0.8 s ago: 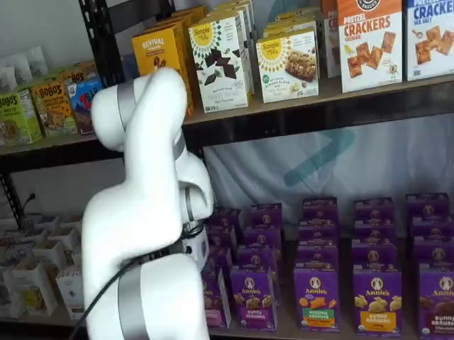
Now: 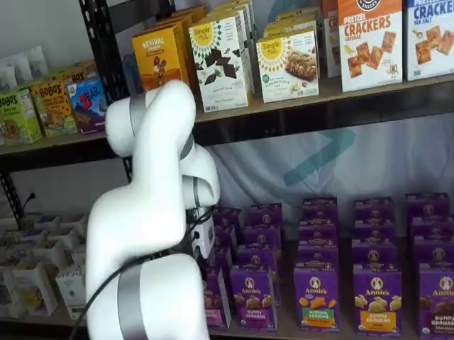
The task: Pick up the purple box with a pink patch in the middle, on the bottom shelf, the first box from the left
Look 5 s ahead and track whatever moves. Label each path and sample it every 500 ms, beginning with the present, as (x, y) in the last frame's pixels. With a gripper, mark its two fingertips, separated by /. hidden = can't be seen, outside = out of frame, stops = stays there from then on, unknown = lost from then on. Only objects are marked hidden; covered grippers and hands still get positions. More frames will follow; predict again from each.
gripper: (203, 277)/(211, 258) (206, 282)/(213, 263) (206, 289)/(213, 269) (206, 294)/(213, 274) (207, 294)/(212, 278) (206, 294)/(212, 280) (207, 293)/(211, 281) (207, 292)/(210, 282) (207, 291)/(210, 283) stops

